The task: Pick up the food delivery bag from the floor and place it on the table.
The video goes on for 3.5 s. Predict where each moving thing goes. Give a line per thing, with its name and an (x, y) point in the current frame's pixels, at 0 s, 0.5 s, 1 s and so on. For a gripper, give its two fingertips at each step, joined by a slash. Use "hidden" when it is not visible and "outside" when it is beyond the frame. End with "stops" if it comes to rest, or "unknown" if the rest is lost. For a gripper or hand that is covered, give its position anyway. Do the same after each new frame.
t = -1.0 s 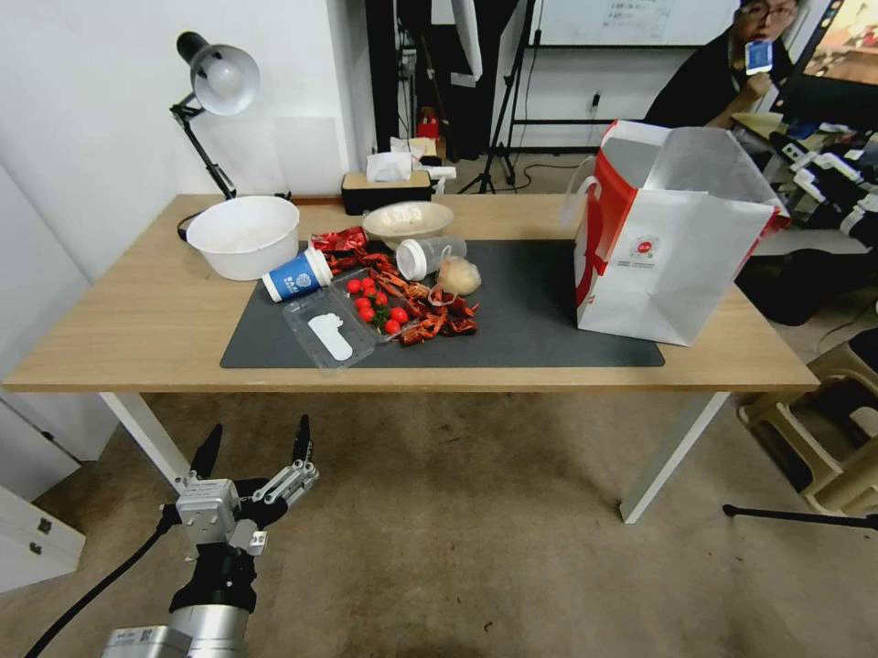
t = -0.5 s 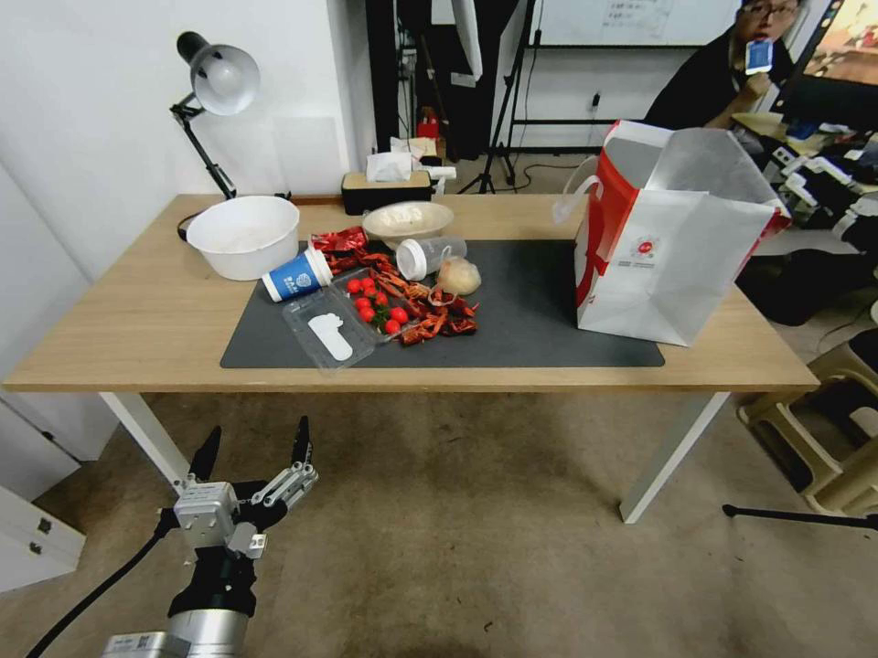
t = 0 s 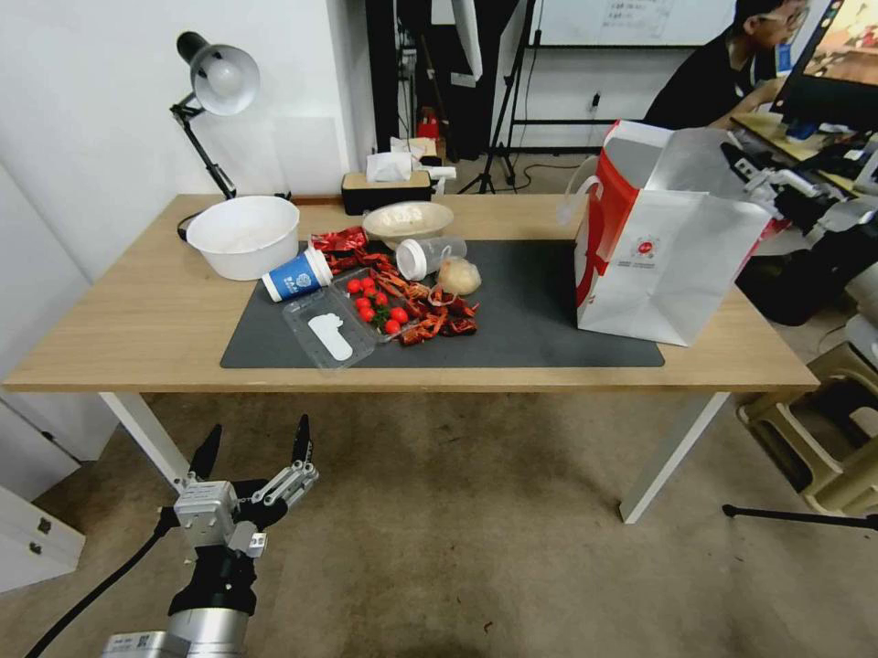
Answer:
robot's right gripper: (765, 162)/(721, 149) (749, 164)/(679, 178) (764, 197)/(660, 227) (747, 338)/(650, 340) (694, 384)/(607, 382) (659, 403)/(578, 402) (633, 415)/(556, 417) (632, 413)/(554, 418)

